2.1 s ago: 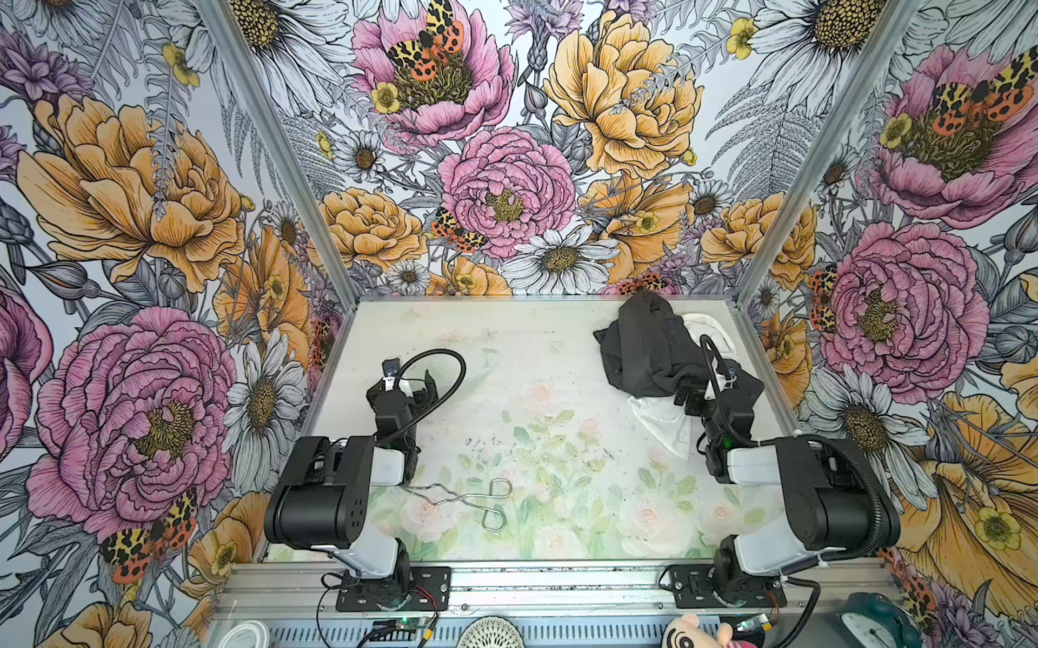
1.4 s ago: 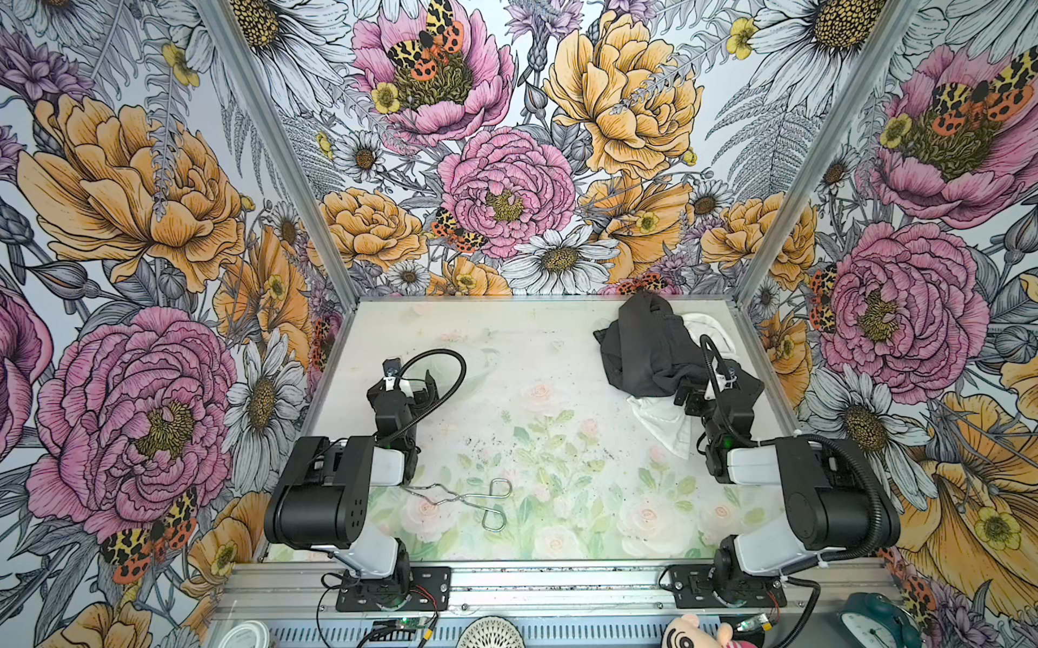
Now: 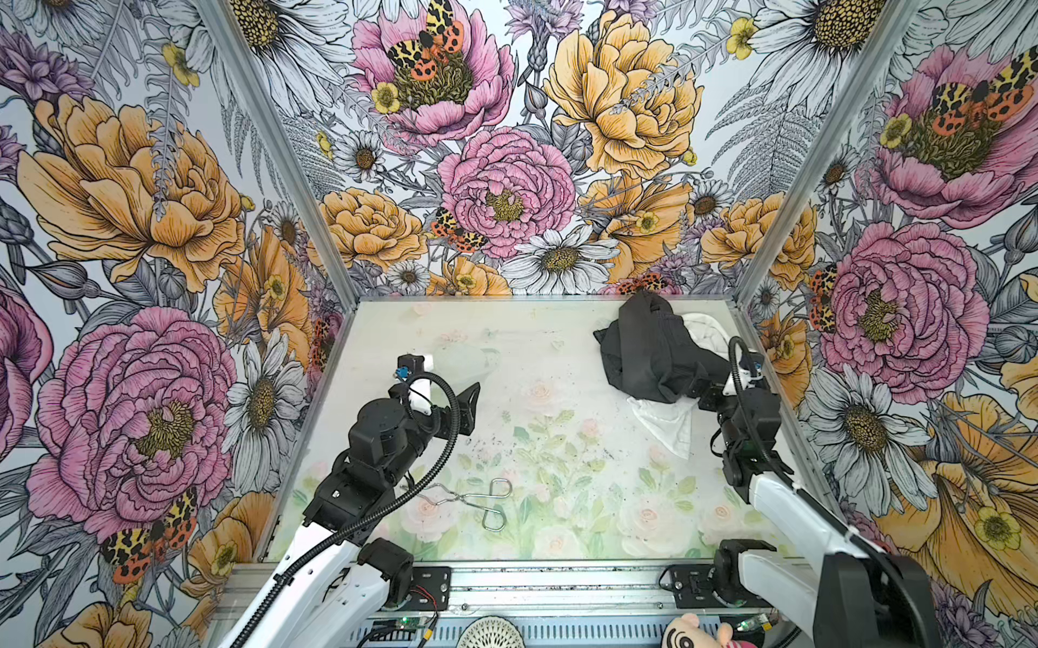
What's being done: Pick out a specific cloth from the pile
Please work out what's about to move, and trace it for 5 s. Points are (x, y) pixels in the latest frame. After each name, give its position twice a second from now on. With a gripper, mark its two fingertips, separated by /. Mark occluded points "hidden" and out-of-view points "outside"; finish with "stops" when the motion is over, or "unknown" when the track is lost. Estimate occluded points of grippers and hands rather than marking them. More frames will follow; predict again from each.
white cloth: (681, 374) (681, 374) (681, 374) (681, 374) (681, 374) (687, 364) (696, 351) (708, 305) (711, 280) (705, 255) (691, 235)
right gripper: (702, 386)/(741, 374) (691, 394)/(723, 381) (707, 329)/(726, 316) (708, 322)/(725, 309) (702, 327)/(715, 316) (701, 314)/(709, 307) (702, 297)/(708, 292) (711, 254)/(716, 250) (717, 222)/(722, 217) (723, 188)/(729, 183) (717, 156)/(723, 151)

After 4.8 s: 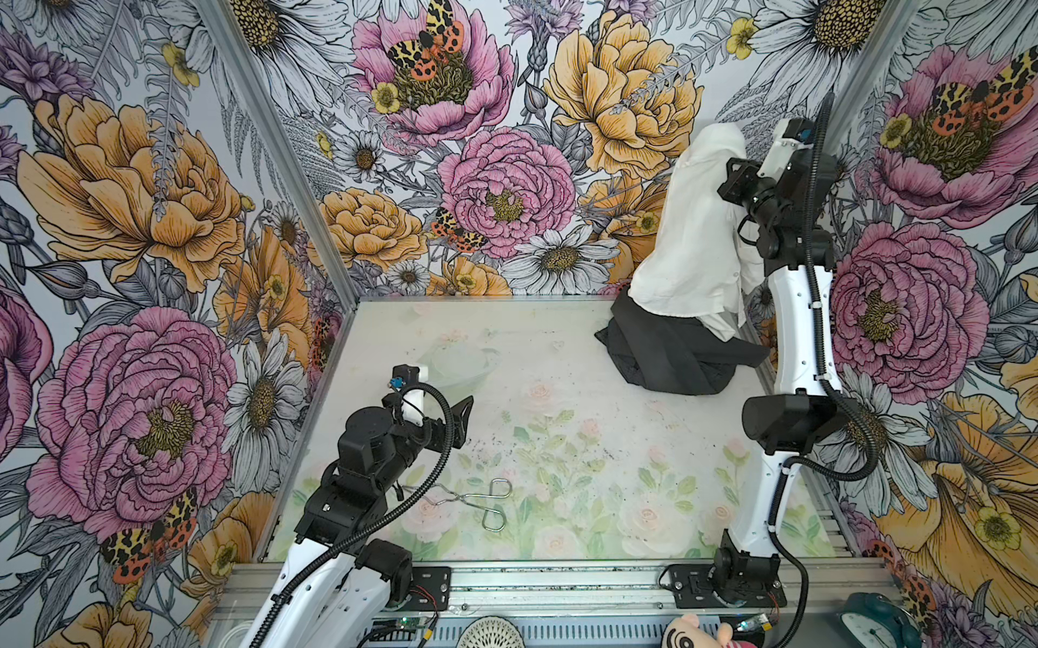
white cloth: (697, 241) (678, 224) (646, 222) (588, 251) (547, 305) (539, 355) (542, 366) stops
right gripper: (723, 165)/(730, 160) (704, 138)/(710, 133) (650, 130)/(657, 125) (566, 157)/(573, 152) (492, 231)/(497, 226) (458, 308)/(471, 300) (506, 306)/(529, 301) (566, 324)/(586, 316) (577, 360)/(592, 343) stops

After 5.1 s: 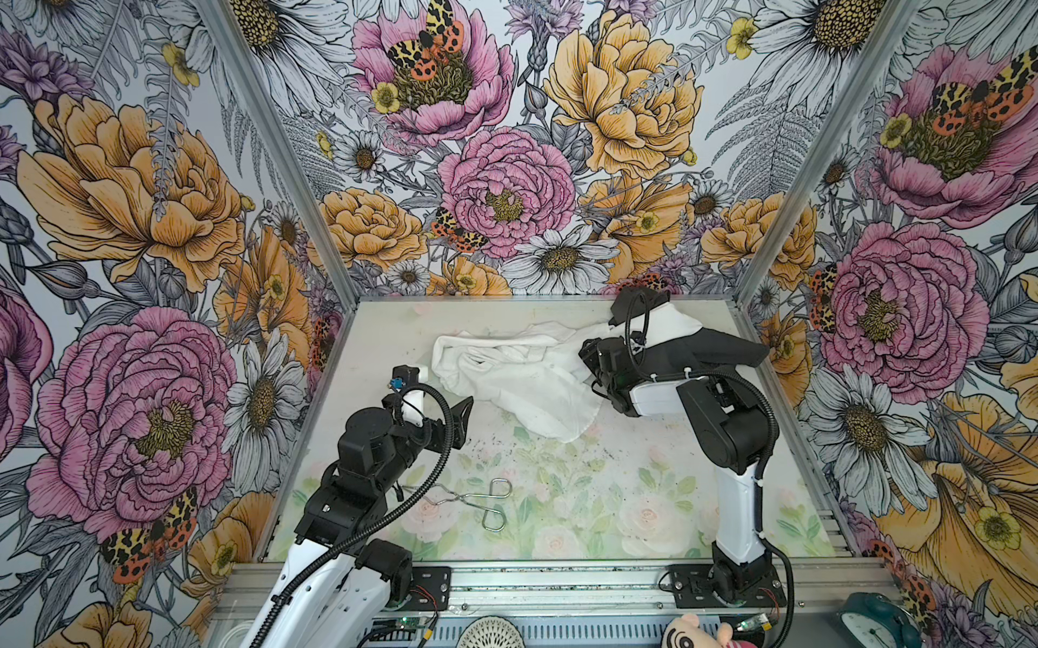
white cloth: (542, 366) (542, 366) (543, 355) (538, 316) (506, 301) (485, 307) (481, 338) (485, 353) (488, 355) stops
left gripper: (428, 386)/(474, 395) (428, 386)/(474, 395) (428, 386)/(474, 395) (427, 386)/(472, 395) (425, 386)/(471, 395) (425, 386)/(470, 395) (425, 386)/(470, 395) (425, 386)/(470, 395) (424, 386)/(469, 395) (440, 367)/(479, 378) (462, 344)/(493, 356)
right gripper: (577, 355)/(589, 342) (577, 353)/(582, 348) (573, 321)/(577, 316) (548, 257)/(553, 254) (491, 234)/(496, 231) (457, 247)/(462, 244) (463, 291)/(468, 286) (494, 339)/(504, 327) (485, 308)/(504, 295) (533, 320)/(557, 305) (596, 342)/(622, 327)

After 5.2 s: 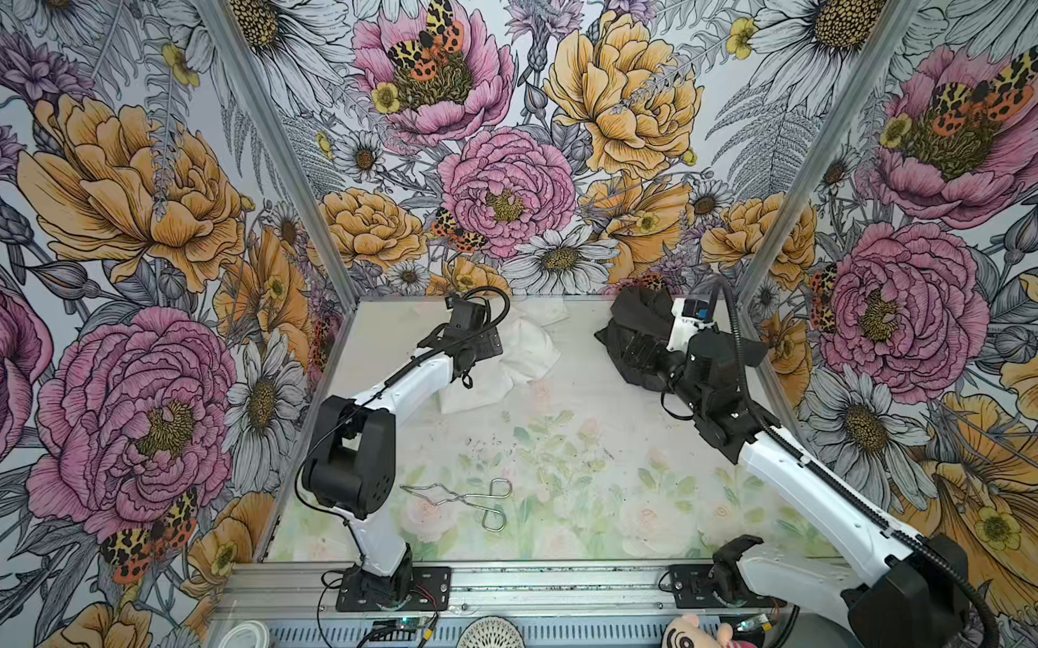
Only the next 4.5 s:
white cloth: (496, 355) (470, 359) (443, 363) (437, 359) (448, 353) stops
left gripper: (470, 335)/(498, 347) (448, 345)/(465, 352) (422, 349)/(435, 354) (429, 343)/(447, 350) (455, 346)/(470, 350) (427, 341)/(461, 341) (399, 337)/(451, 332) (394, 348)/(444, 343) (389, 359)/(437, 355) (384, 369)/(430, 366)
right gripper: (621, 352)/(649, 335) (634, 349)/(664, 343) (644, 347)/(676, 350) (647, 349)/(679, 352) (651, 353)/(684, 356) (657, 362)/(692, 364) (662, 371)/(699, 371) (667, 375)/(704, 372) (671, 380)/(710, 373) (676, 384)/(715, 374)

